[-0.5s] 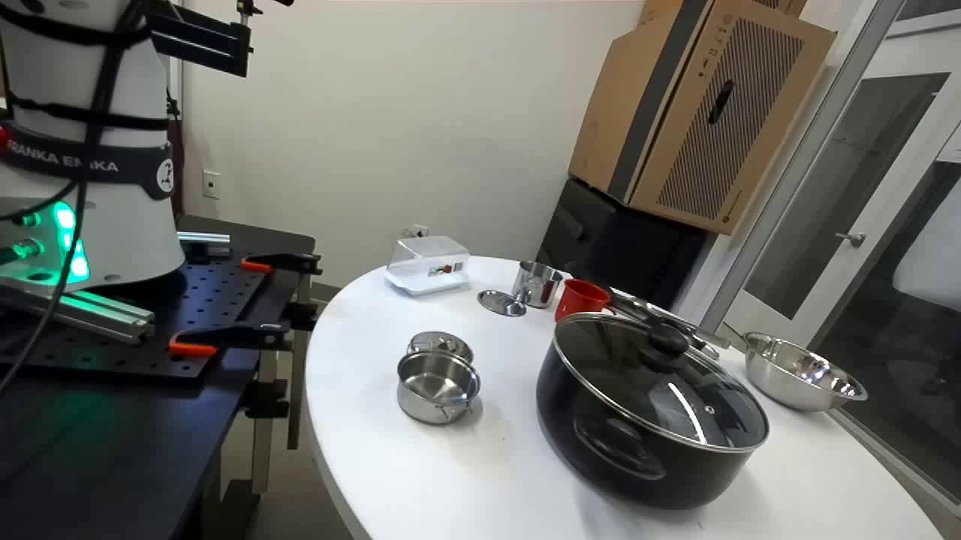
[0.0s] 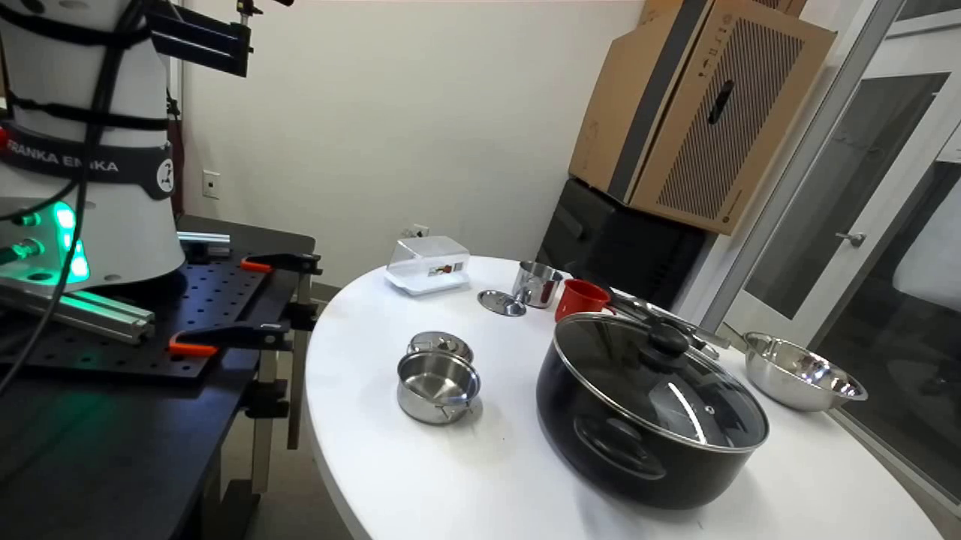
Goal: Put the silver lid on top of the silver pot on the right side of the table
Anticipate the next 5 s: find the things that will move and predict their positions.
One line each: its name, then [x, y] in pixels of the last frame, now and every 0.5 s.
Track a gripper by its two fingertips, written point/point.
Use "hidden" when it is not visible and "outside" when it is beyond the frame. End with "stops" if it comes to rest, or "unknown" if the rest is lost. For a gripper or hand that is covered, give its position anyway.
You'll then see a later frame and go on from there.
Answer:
gripper: outside outside/[464, 13] [526, 112]/[518, 110] [492, 182]/[498, 178] [488, 184]/[496, 180] [448, 226]/[473, 216] [424, 279]/[461, 265] [424, 310]/[460, 295] [425, 329]/[461, 313] [425, 330]/[460, 315] [418, 342]/[455, 325]

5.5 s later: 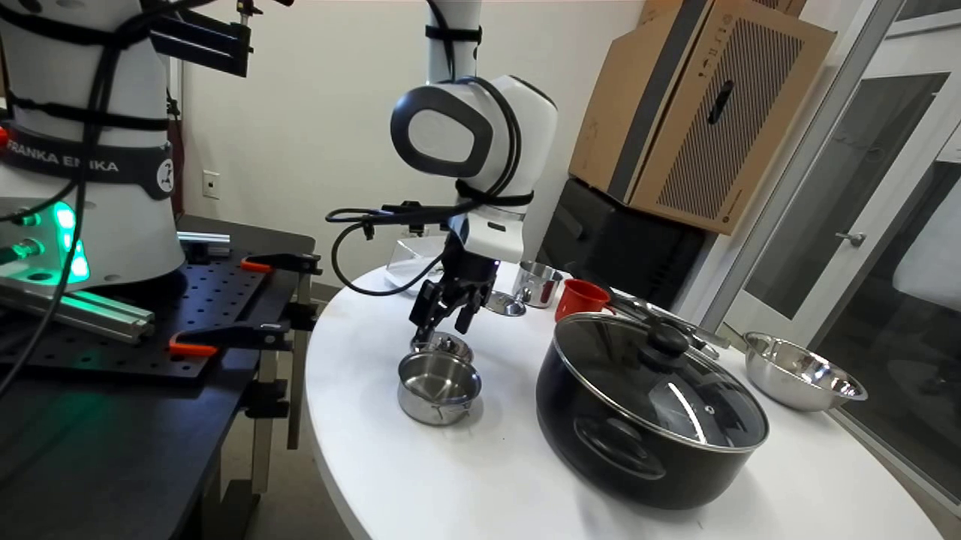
small silver lid: [440, 348] [443, 349] [446, 349] [457, 331] [456, 321] [439, 335] [430, 353] [435, 363] [442, 371] stops
gripper: [423, 348]/[459, 332] [433, 353]/[455, 343] [446, 349]/[455, 345] [454, 334]/[463, 330] [465, 311]/[475, 306] [432, 335]/[446, 330] [423, 352]/[439, 346] [436, 365]/[452, 360] [443, 370]/[458, 365] stops

